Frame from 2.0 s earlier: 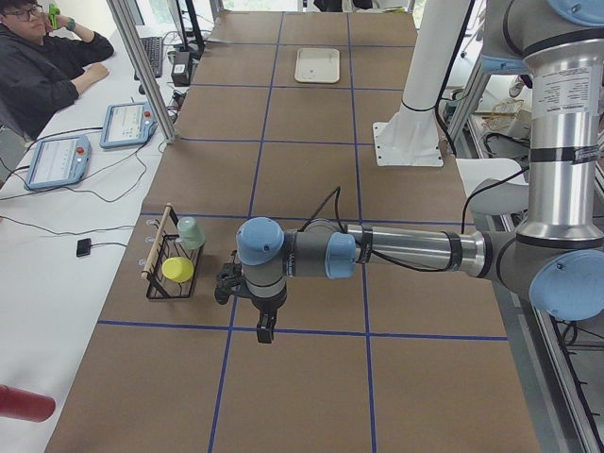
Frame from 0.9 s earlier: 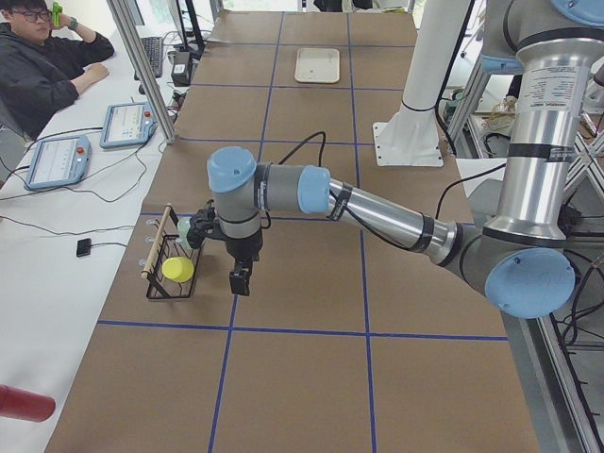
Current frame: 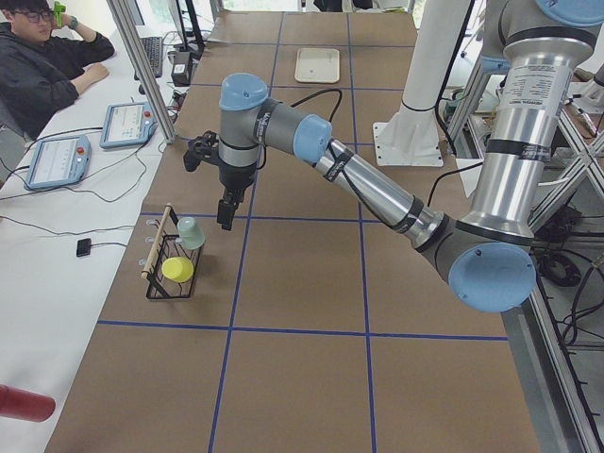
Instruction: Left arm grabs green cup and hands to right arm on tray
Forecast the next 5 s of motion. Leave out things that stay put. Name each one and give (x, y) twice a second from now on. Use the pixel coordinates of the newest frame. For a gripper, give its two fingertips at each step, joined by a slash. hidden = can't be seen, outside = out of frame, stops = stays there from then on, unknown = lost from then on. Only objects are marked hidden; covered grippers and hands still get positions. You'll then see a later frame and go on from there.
robot's left gripper: (227, 229)/(239, 203) (220, 232)/(224, 206) (219, 234)/(221, 209) (214, 230)/(216, 205) (212, 231)/(213, 207) (205, 232)/(206, 209) (201, 232)/(204, 211) (198, 237)/(203, 217) (191, 239)/(195, 218) (184, 237)/(188, 217) (182, 239)/(186, 219)

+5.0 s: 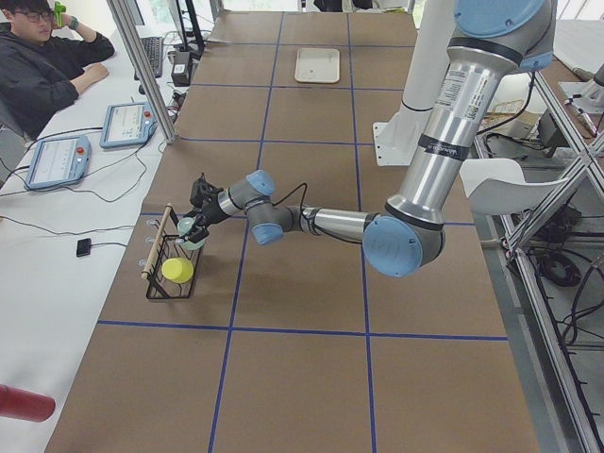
pale green cup: (191, 233) (188, 232) (186, 231) (183, 226) (180, 219) (173, 207) (163, 193) (157, 183) (183, 152) (215, 120) (245, 92)
robot's left gripper: (182, 239)/(186, 219) (180, 239)/(184, 220) (176, 236)/(179, 221) (169, 231)/(173, 216) (168, 224)/(172, 209) (161, 213)/(166, 197) (149, 198)/(154, 181) (142, 188)/(145, 170) (162, 170)/(159, 150) (215, 129)/(207, 110) (247, 103)/(237, 86)
robot's right gripper: (304, 7)/(302, 0) (304, 7)/(302, 0) (304, 7)/(302, 0) (304, 7)/(302, 0) (304, 7)/(302, 0) (302, 7)/outside (290, 6)/outside (264, 2)/outside (249, 8)/(254, 8) (249, 18)/(255, 24) (263, 24)/(268, 34)

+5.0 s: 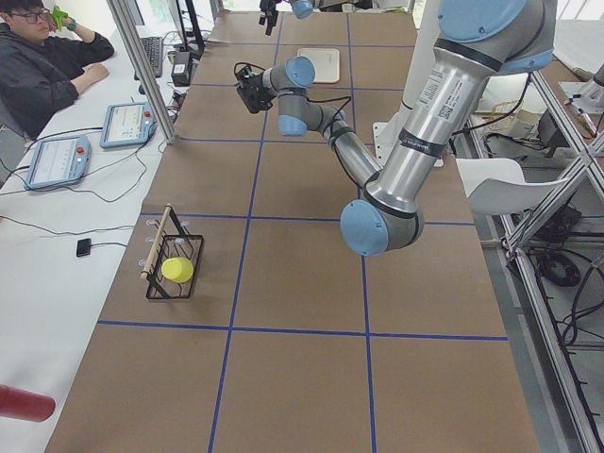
pale green cup: (245, 92) (259, 78) (273, 63) (279, 56) (282, 51) (288, 47) (293, 44) stops
robot's left gripper: (247, 103)/(237, 86) (269, 91)/(257, 76) (277, 80)/(263, 68) (279, 77)/(264, 66) (286, 73)/(270, 63) (295, 68)/(280, 59) (296, 65)/(280, 56) stops
robot's right gripper: (263, 24)/(268, 34) (281, 25)/(283, 37) (292, 31)/(290, 47) (297, 39)/(295, 54) (296, 40)/(294, 54) (297, 41)/(294, 55) (298, 44)/(296, 57) (298, 45)/(296, 57) stops

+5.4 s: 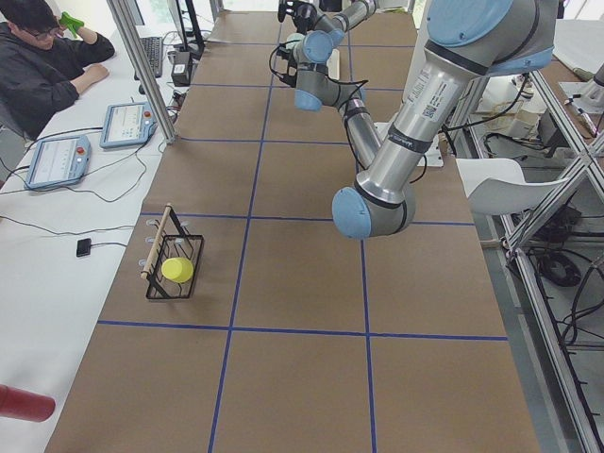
pale green cup: (295, 45) (296, 46) (296, 47) (295, 47) (291, 47) (276, 47) (261, 46) (259, 47) (275, 49) (290, 51) (300, 53)
robot's left gripper: (300, 66)/(284, 58) (300, 65)/(284, 57) (300, 66)/(283, 57) (303, 68)/(281, 56) (301, 69)/(279, 56) (299, 72)/(277, 58) (292, 81)/(273, 63) (278, 94)/(265, 70) (253, 106)/(246, 80) (235, 124)/(231, 100) (231, 141)/(230, 119)
robot's right gripper: (298, 51)/(297, 57) (298, 53)/(297, 57) (298, 55)/(298, 56) (298, 55)/(298, 56) (292, 53)/(292, 54) (268, 43)/(268, 43) (253, 38)/(253, 38) (258, 41)/(258, 41) (270, 40)/(270, 39) (288, 44)/(288, 43) (303, 49)/(303, 49)

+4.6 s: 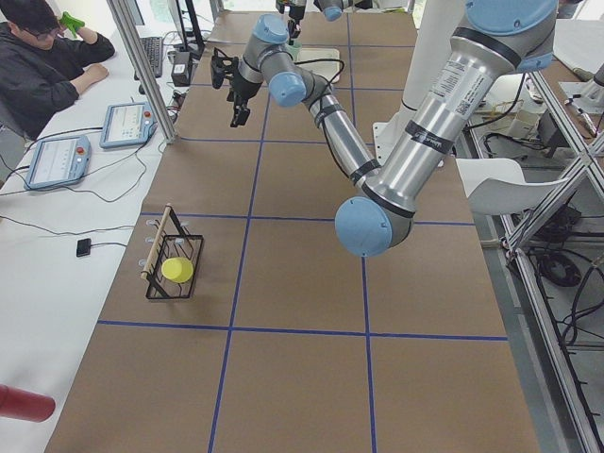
pale green cup: (293, 51) (301, 54) (310, 57) stops
robot's left gripper: (233, 127)/(230, 103) (231, 141)/(230, 119) (231, 143)/(230, 121) (231, 144)/(230, 122) (231, 144)/(230, 122) (229, 147)/(228, 125) (226, 178)/(230, 157) (233, 215)/(243, 193) (240, 250)/(248, 224) (246, 273)/(252, 245) (260, 302)/(268, 272)
robot's right gripper: (291, 44)/(291, 44) (304, 49)/(304, 49) (310, 49)/(309, 49) (311, 50)/(311, 49) (312, 50)/(309, 46) (307, 39)/(302, 32) (302, 28)/(298, 21) (299, 21)/(296, 15) (298, 19)/(296, 12) (297, 15)/(296, 8) (296, 7)/(295, 1)

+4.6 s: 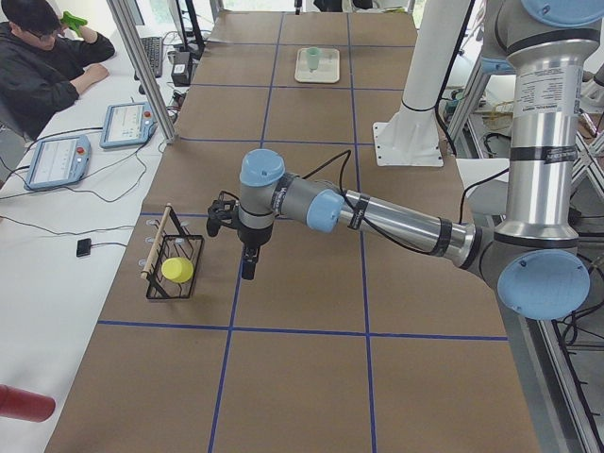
robot's left gripper: (248, 278)/(254, 250) (263, 305)/(271, 276) (284, 319)/(290, 286) (292, 338)/(297, 303) (298, 344)/(302, 309) (300, 346)/(303, 310) (299, 346)/(303, 310) (298, 344)/(302, 308) (292, 337)/(296, 302) stops
robot's right gripper: (297, 14)/(296, 7) (296, 5)/outside outside (299, 3)/outside stops

